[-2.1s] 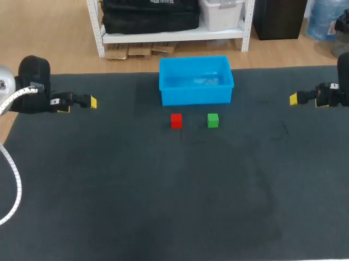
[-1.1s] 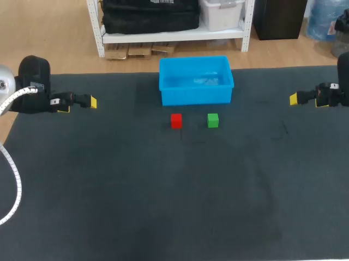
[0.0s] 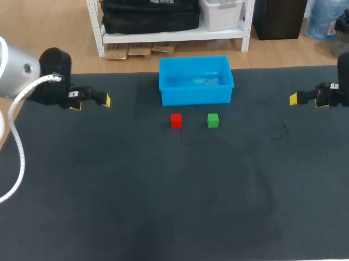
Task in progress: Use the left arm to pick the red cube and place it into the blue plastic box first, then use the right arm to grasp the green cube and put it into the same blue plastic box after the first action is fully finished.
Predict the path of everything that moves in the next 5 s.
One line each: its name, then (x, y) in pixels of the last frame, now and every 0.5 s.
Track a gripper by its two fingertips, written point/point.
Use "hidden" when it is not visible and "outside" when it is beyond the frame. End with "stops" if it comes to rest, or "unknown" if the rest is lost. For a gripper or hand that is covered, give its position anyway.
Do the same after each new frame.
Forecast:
left gripper: (110, 103)/(81, 107) (125, 99)/(94, 103) (139, 96)/(107, 99) (153, 97)/(121, 99) (162, 95)/(128, 97) (168, 94)/(134, 96) (174, 94)/(140, 95) (181, 97)/(148, 98) (189, 101)/(156, 102) (193, 106)/(161, 107) (191, 111)/(160, 113)

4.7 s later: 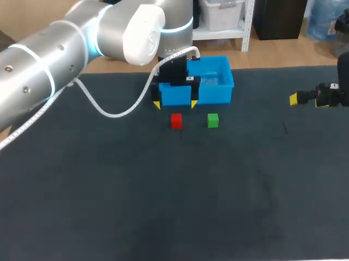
red cube: (176, 121) (176, 121) (176, 121) (176, 121) (176, 121) (175, 121) (173, 121) (173, 118) (171, 111) (173, 99) (168, 92)
left gripper: (192, 108)/(160, 109) (191, 114)/(160, 115) (190, 119)/(159, 121) (190, 122)/(159, 125) (189, 125)/(158, 127) (185, 126)/(162, 127) (180, 126)/(168, 126) (179, 123)/(167, 123) (177, 116)/(165, 116) (179, 104)/(167, 105) (176, 97)/(164, 98)

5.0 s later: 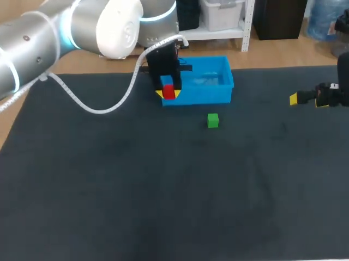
red cube: (168, 92) (168, 80) (167, 66) (174, 53) (179, 47) (183, 47) (179, 53) (177, 63) (177, 72) (176, 80) (176, 86)
left gripper: (176, 97)/(164, 98) (176, 86)/(162, 86) (174, 72)/(161, 72) (182, 59)/(168, 59) (187, 53)/(173, 52) (190, 53)/(177, 53) (186, 58)/(174, 58) (185, 64)/(171, 63) (185, 62)/(165, 61) (184, 59)/(159, 58) (183, 57)/(153, 56)

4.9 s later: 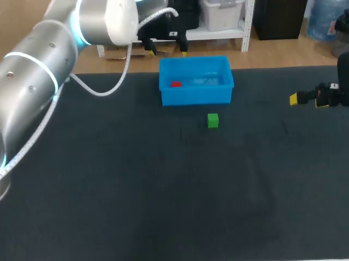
left gripper: (184, 56)/(154, 55) (176, 59)/(147, 57) (167, 62)/(140, 59) (159, 70)/(133, 66) (152, 79)/(127, 75) (149, 84)/(123, 79) (147, 85)/(122, 81) stops
right gripper: (290, 101)/(316, 104) (290, 101)/(316, 104) (290, 101)/(316, 104) (290, 101)/(316, 104) (290, 101)/(316, 104) (290, 101)/(316, 104) (290, 101)/(316, 104) (290, 101)/(316, 104) (288, 101)/(314, 104) (281, 99)/(308, 101) (275, 95)/(303, 96)

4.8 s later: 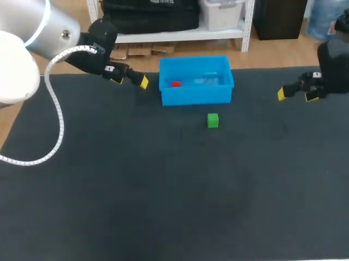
right gripper: (278, 97)/(306, 98) (271, 92)/(299, 94) (250, 92)/(281, 94) (239, 91)/(272, 91) (232, 87)/(265, 86) (226, 86)/(259, 84) (219, 84)/(252, 83) (215, 85)/(248, 84) (208, 87)/(242, 86) (204, 90)/(237, 89) (200, 96)/(233, 94)

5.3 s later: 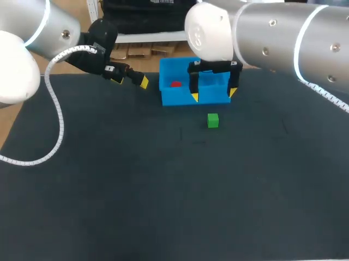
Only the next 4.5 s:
green cube: (213, 121) (213, 121) (213, 121) (213, 121) (213, 121) (213, 121) (213, 121) (214, 120) (216, 114) (218, 99)
right gripper: (197, 102)/(230, 97) (199, 107)/(231, 104) (201, 112)/(232, 110) (198, 118)/(229, 116) (197, 124)/(227, 121) (199, 126)/(224, 124) (203, 127)/(221, 126) (208, 126)/(219, 125) (210, 120)/(221, 119) (211, 106)/(223, 104)

